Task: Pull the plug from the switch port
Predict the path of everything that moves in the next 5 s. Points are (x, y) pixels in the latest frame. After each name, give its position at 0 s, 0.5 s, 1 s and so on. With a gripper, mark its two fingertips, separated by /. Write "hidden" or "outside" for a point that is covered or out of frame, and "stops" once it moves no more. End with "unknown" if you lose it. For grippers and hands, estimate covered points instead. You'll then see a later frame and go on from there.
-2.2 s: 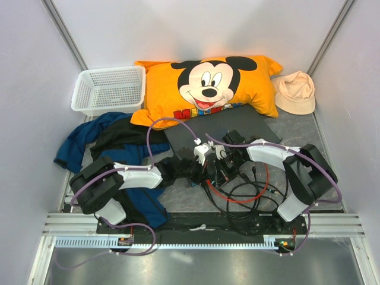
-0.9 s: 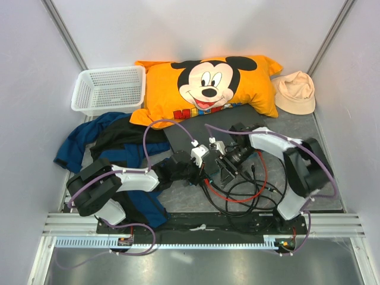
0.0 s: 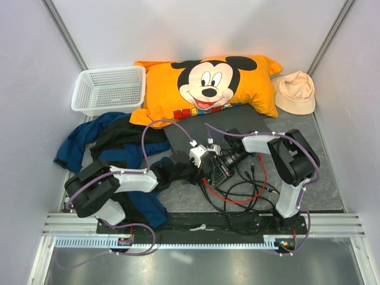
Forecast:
black network cable: (252, 184) (252, 185) (252, 185) (254, 182) (265, 170) (278, 167) stops
robot's left gripper: (205, 173)/(205, 173) (205, 172)/(205, 172) (204, 172)/(204, 172) (204, 171)/(204, 171) (189, 144)/(189, 144) (192, 141)/(192, 141) (192, 143)/(192, 143) (193, 142)/(193, 142) (190, 145)/(195, 150) (185, 150)/(190, 154) (189, 154)/(192, 156)
robot's right gripper: (213, 186)/(214, 186) (213, 188)/(213, 188) (213, 202)/(213, 202) (227, 181)/(227, 181) (252, 133)/(252, 133) (309, 116)/(309, 116) (295, 138)/(300, 138) (254, 120)/(268, 115) (217, 158)/(224, 156) (215, 180)/(221, 182) (210, 175)/(214, 177)

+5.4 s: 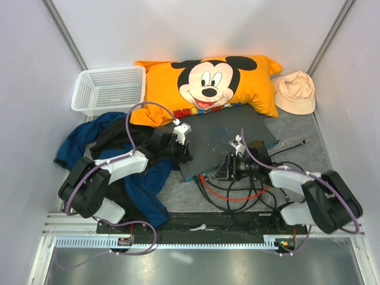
robot's left gripper: (189, 156)/(192, 158) (191, 156)/(194, 158) (191, 156)/(193, 157) (176, 152)/(176, 152) (177, 184)/(177, 184) (170, 181)/(170, 181) (180, 178)/(180, 178) (187, 185)/(187, 185) (189, 187)/(189, 187) stops
robot's right gripper: (212, 177)/(218, 179) (208, 177)/(213, 179) (202, 174)/(206, 177) (213, 165)/(221, 165) (221, 165)/(229, 167) (219, 169)/(227, 172) (213, 171)/(220, 173) (209, 175)/(215, 177) (214, 181)/(221, 182) (208, 182)/(214, 183) (209, 180)/(214, 182)

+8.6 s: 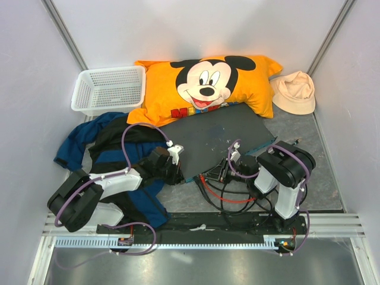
robot's left gripper: (184, 181)/(184, 181) (184, 181)/(184, 181) (184, 179)/(184, 179) (179, 170)/(179, 170) (178, 170)/(178, 170) (183, 177)/(183, 177) (187, 181)/(187, 182) (188, 169)/(192, 172) (192, 170)/(195, 172) stops
robot's right gripper: (204, 176)/(205, 176) (203, 175)/(205, 175) (203, 174)/(204, 175) (199, 169)/(199, 169) (203, 172)/(203, 172) (211, 175)/(213, 176) (205, 159)/(217, 155) (210, 181)/(216, 181) (206, 184)/(211, 185) (204, 182)/(209, 184) (205, 178)/(212, 180)

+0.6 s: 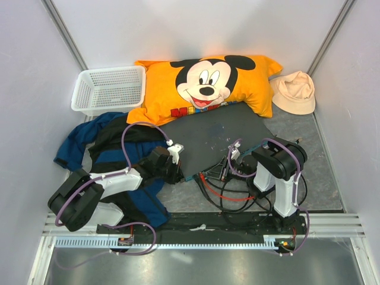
robot's left gripper: (184, 180)/(184, 180) (182, 175)/(182, 175) (178, 170)/(178, 170) (179, 170)/(179, 170) (186, 181)/(186, 181) (186, 176)/(189, 179) (189, 169)/(192, 171) (193, 169)/(196, 171) (192, 169)/(195, 171) (192, 170)/(195, 171) (196, 171)/(196, 171)
robot's right gripper: (203, 174)/(205, 175) (201, 172)/(202, 172) (200, 169)/(200, 169) (206, 175)/(206, 175) (209, 170)/(216, 170) (206, 166)/(215, 163) (209, 182)/(214, 182) (205, 184)/(210, 185) (204, 182)/(210, 183) (207, 177)/(214, 179) (213, 168)/(219, 163)

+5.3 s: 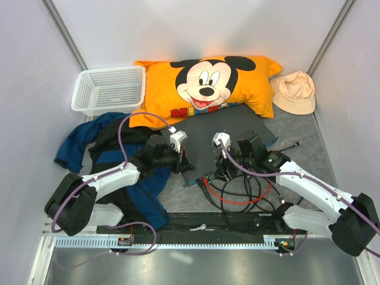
red network cable: (243, 190) (243, 190) (243, 190) (243, 189) (243, 189) (243, 189) (243, 189) (247, 185) (250, 177) (269, 160) (302, 131)
robot's left gripper: (194, 167)/(194, 167) (191, 160)/(191, 160) (186, 161)/(186, 161) (187, 161)/(187, 161) (199, 171)/(199, 171) (195, 170)/(195, 170) (193, 166)/(193, 166) (195, 172)/(195, 172) (196, 180)/(196, 180) (194, 177)/(194, 177) (190, 169)/(190, 169)
robot's right gripper: (212, 177)/(216, 169) (216, 193)/(215, 185) (211, 195)/(211, 188) (212, 192)/(212, 192) (212, 188)/(213, 186) (211, 192)/(212, 185) (214, 195)/(215, 187) (218, 193)/(218, 193) (226, 186)/(226, 186) (246, 153)/(246, 153) (298, 94)/(298, 94)

